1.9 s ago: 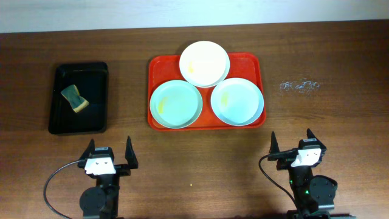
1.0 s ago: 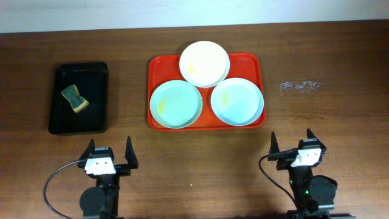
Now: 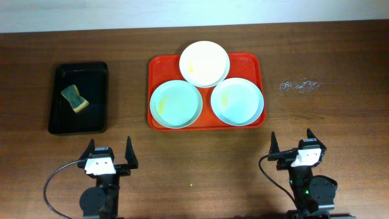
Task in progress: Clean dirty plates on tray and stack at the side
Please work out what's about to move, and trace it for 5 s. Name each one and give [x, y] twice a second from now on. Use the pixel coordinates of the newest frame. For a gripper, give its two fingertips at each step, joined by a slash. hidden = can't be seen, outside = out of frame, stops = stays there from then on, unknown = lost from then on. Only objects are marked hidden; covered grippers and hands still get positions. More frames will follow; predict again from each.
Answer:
green and yellow sponge: [75, 99] [75, 99] [75, 99] [74, 97] [71, 90] [68, 84] [76, 96] [168, 100] [176, 103] stops
robot's left gripper: [95, 140]/[128, 137] [105, 128]/[141, 137] [126, 85]/[154, 96] [61, 97]/[87, 80] [66, 99]/[85, 85] [78, 96]/[78, 96] [77, 92]/[77, 92] [171, 96]/[171, 96] [174, 97]/[187, 95] [103, 82]/[129, 70] [93, 87]/[119, 74]
robot's right gripper: [273, 133]/[306, 130] [273, 133]/[306, 130] [273, 133]/[306, 130] [273, 133]/[306, 130] [273, 133]/[306, 130] [273, 133]/[306, 130] [273, 133]/[306, 130] [273, 133]/[306, 130] [273, 133]/[306, 130] [273, 133]/[305, 130] [260, 140]/[293, 122]

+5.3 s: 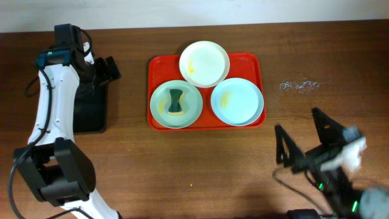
robot's left gripper: [93, 88]/[119, 74] [94, 89]/[120, 75] [95, 90]/[121, 77] [110, 88]/[138, 77] [110, 88]/[138, 78] [110, 88]/[138, 78] [111, 88]/[137, 78] [119, 88]/[130, 84] [155, 93]/[167, 91] [172, 99]/[180, 99] [173, 100]/[174, 100]
robot's right gripper: [277, 125]/[311, 109] [215, 109]/[242, 113] [193, 94]/[211, 94] [193, 100]/[209, 98] [196, 107]/[213, 104] [194, 111]/[207, 109] [196, 102]/[206, 100] [201, 99]/[201, 99] stops

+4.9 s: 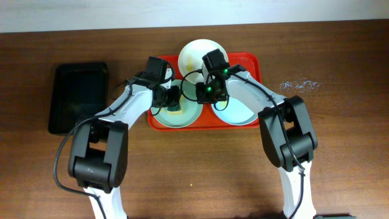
green and yellow sponge: [174, 102] [166, 98] [169, 96] [153, 92] [127, 89] [113, 91] stops
pale green plate: [177, 103] [176, 104] [176, 104] [176, 104] [177, 103] [181, 82] [194, 79] [231, 80] [274, 81] [291, 81] [291, 81]
white plate: [203, 62] [203, 62] [203, 62] [203, 62] [203, 62] [203, 62] [203, 62] [203, 62] [203, 62] [203, 62] [191, 75]
robot's left gripper: [172, 99]/[177, 99] [154, 97]/[154, 97] [152, 97]/[152, 97] [171, 107]/[171, 107] [138, 85]/[138, 85] [107, 88]/[107, 88] stops
robot's right gripper: [201, 100]/[201, 100] [200, 101]/[201, 101] [200, 101]/[200, 101] [200, 101]/[200, 101] [200, 102]/[201, 102] [189, 66]/[189, 66] [212, 72]/[212, 72] [317, 75]/[317, 75] [321, 55]/[334, 62] [217, 56]/[231, 56] [221, 64]/[222, 64]

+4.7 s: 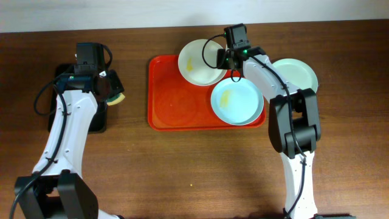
green and yellow sponge: [113, 92] [113, 90] [89, 97] [74, 88] [109, 83] [167, 88] [159, 94] [177, 91] [163, 84] [148, 81] [130, 84]
white plate: [203, 62] [183, 84] [176, 99] [176, 102] [175, 98] [176, 94] [176, 94] [176, 94] [176, 94] [193, 88] [234, 72]
robot's left gripper: [109, 88]/[109, 88] [110, 87]/[110, 87] [79, 88]/[79, 88] [73, 106]/[73, 106] [121, 74]/[121, 74] [166, 84]/[166, 84] [157, 92]/[157, 92] [176, 87]/[176, 87] [153, 94]/[153, 94] [121, 82]/[121, 82] [119, 84]/[119, 84]
robot's right gripper: [220, 59]/[231, 60] [208, 72]/[208, 72] [201, 99]/[201, 99] [201, 99]/[202, 99] [194, 88]/[207, 85] [199, 89]/[199, 89] [199, 90]/[199, 90] [199, 91]/[199, 91] [199, 91]/[199, 91] [208, 63]/[208, 63] [212, 67]/[213, 67]

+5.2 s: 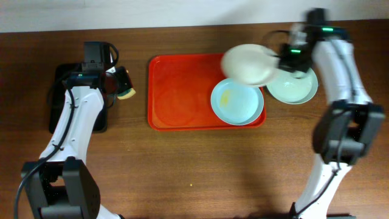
green and yellow sponge: [123, 85] [130, 85] [136, 84] [142, 84] [142, 84] [170, 85] [193, 97] [187, 100] [161, 102] [121, 102] [80, 103]
white plate: [250, 65] [265, 70] [279, 75] [292, 80] stops
light blue plate: [237, 101] [237, 101] [237, 101] [237, 101] [227, 96] [200, 98] [198, 100] [197, 102] hidden hidden hidden
robot's left gripper: [121, 83]/[121, 83] [137, 80]/[137, 80] [137, 81]/[137, 81] [139, 81]/[139, 81] [139, 81]/[139, 81] [168, 81]/[168, 81] [191, 95]/[191, 95] [194, 97]/[194, 97] [158, 79]/[158, 79] [76, 102]/[80, 98] [55, 82]/[78, 61]
robot's right gripper: [278, 67]/[278, 67] [300, 84]/[313, 91] [249, 91]/[274, 104] [250, 103]/[265, 112] [238, 96]/[255, 102] [225, 100]/[225, 100] [222, 101]/[222, 101] [220, 102]/[220, 102] [220, 102]/[221, 102] [221, 103]/[221, 103] [211, 56]/[211, 56]

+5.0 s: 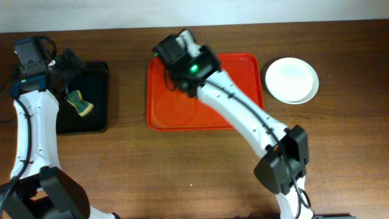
light blue plate: hidden hidden [299, 73] [295, 77] [292, 80] stops
robot's left gripper: [55, 82]/[78, 61] [55, 82]/[78, 61] [55, 82]/[78, 61] [55, 82]/[78, 61] [55, 82]/[78, 61] [55, 82]/[78, 61] [55, 82]/[78, 61] [55, 82]/[78, 61] [55, 88]/[79, 67] [63, 133]/[97, 118] [81, 136]/[117, 132]
robot's right gripper: [211, 56]/[211, 56] [249, 56]/[249, 56] [316, 80]/[321, 84] [250, 105]/[280, 113] [256, 106]/[288, 110] [275, 141]/[306, 140] [275, 127]/[305, 125] [271, 132]/[300, 132] stops

